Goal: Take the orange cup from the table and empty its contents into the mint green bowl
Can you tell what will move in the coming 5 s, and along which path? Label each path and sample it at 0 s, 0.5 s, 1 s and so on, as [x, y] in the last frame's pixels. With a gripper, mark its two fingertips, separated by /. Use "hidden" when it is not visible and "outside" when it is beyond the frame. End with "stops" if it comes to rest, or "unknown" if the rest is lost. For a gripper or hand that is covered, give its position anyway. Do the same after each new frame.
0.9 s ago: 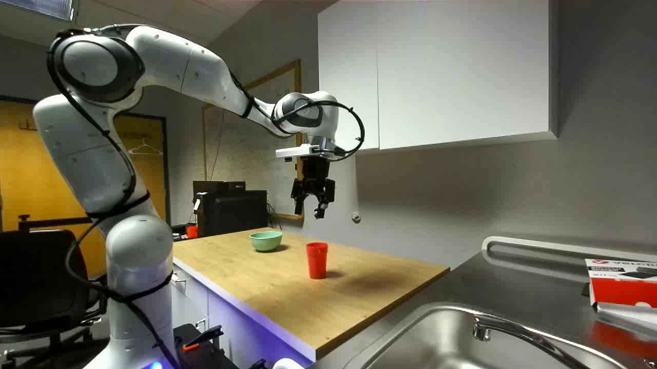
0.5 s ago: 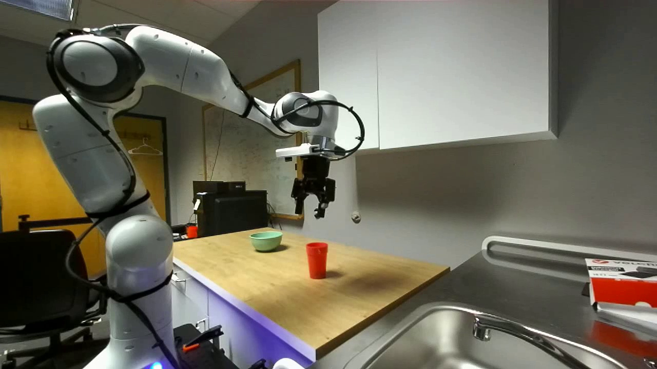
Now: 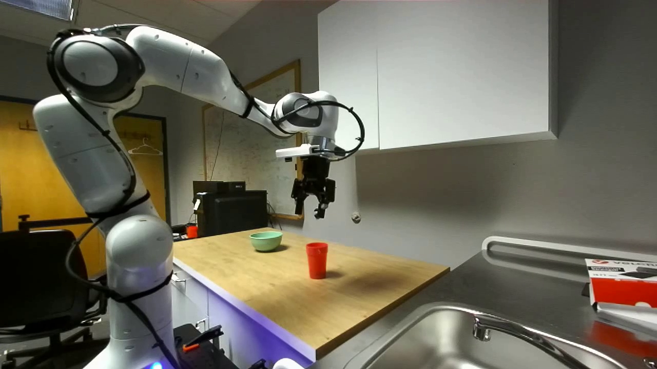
orange plastic cup: [317, 260] [317, 260] [317, 260] [317, 260] [317, 260] [317, 260] [318, 258] [319, 256] [311, 242] [298, 232] [285, 225]
gripper: [321, 216]/[300, 214] [324, 222]/[303, 220] [333, 235]/[313, 231] [333, 242]/[314, 238] [333, 249]/[314, 245] [331, 255]/[319, 252] [328, 252]/[327, 252] [327, 249]/[327, 249] [319, 234]/[318, 234] [305, 223]/[304, 223] [290, 213]/[290, 214]

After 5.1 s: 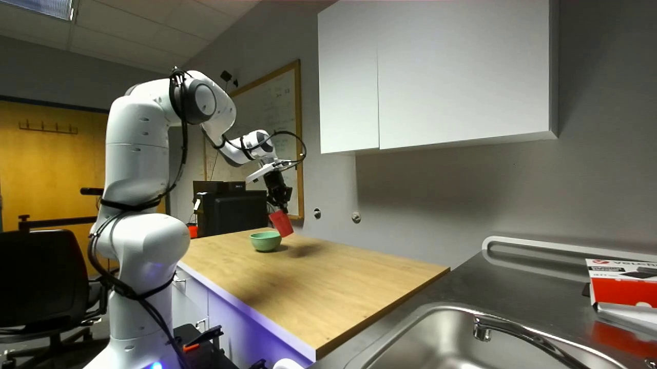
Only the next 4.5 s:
gripper: [286, 212]/[285, 213] [278, 212]/[277, 213] [279, 206]/[279, 207] [279, 210]/[279, 211] [278, 208]/[278, 208] [280, 204]/[280, 205] [280, 204]/[280, 205] [275, 209]/[275, 210] [266, 216]/[266, 217] [265, 211]/[265, 212]

